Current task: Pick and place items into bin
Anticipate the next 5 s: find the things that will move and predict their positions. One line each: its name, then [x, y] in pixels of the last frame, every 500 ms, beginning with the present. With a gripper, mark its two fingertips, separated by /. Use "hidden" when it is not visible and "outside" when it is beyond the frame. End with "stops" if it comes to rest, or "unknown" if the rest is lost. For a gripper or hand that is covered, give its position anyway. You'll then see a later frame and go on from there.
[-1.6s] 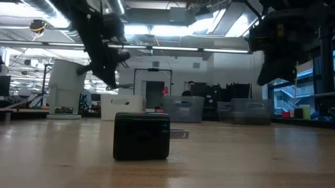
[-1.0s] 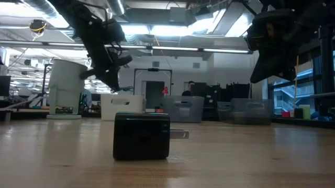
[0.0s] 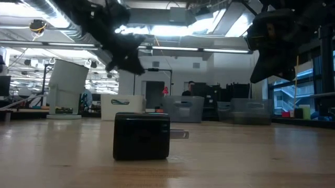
black wall charger: [143, 136] [143, 136] [143, 136] [143, 136] [143, 136] [143, 136] [173, 132] [196, 94] [202, 60] [188, 65] [181, 95]
robot's left gripper: [140, 76]/[143, 74] [150, 64]/[150, 64] [117, 78]/[117, 78] [76, 101]/[76, 101] [48, 110]/[48, 110] [48, 109]/[48, 109] [53, 108]/[52, 108] [73, 104]/[73, 104] [114, 85]/[114, 85] [148, 60]/[148, 60] [147, 58]/[147, 58]
robot's right gripper: [251, 82]/[251, 82] [233, 62]/[233, 62] [212, 43]/[210, 53] [190, 40]/[184, 56] [160, 74]/[154, 88] [153, 143]/[148, 140] [155, 151]/[155, 147] [208, 105]/[204, 106] [197, 60]/[199, 65] [182, 62]/[184, 65] [178, 98]/[180, 100]

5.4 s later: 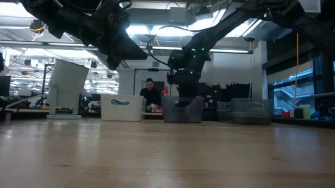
black wall charger: [183, 103] [183, 110] [183, 115] stops
robot's left gripper: [147, 58]/[147, 58] [147, 59]/[147, 58] [148, 59]/[148, 59] [127, 48]/[127, 48] [100, 44]/[100, 44] [78, 22]/[78, 22] [80, 29]/[80, 29] [83, 42]/[83, 42] stops
robot's right gripper: [179, 109]/[180, 110] [180, 109]/[183, 111] [184, 71]/[185, 72] [201, 53]/[201, 54] [205, 50]/[205, 51] [205, 50]/[205, 50] [204, 49]/[204, 49] [215, 62]/[215, 62] [221, 61]/[221, 61] [244, 48]/[244, 48] [265, 30]/[265, 30]

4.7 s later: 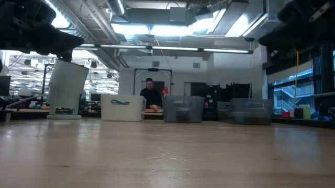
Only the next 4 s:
robot's right gripper: [258, 41]/[258, 41] [268, 26]/[268, 26] [266, 46]/[266, 46] stops

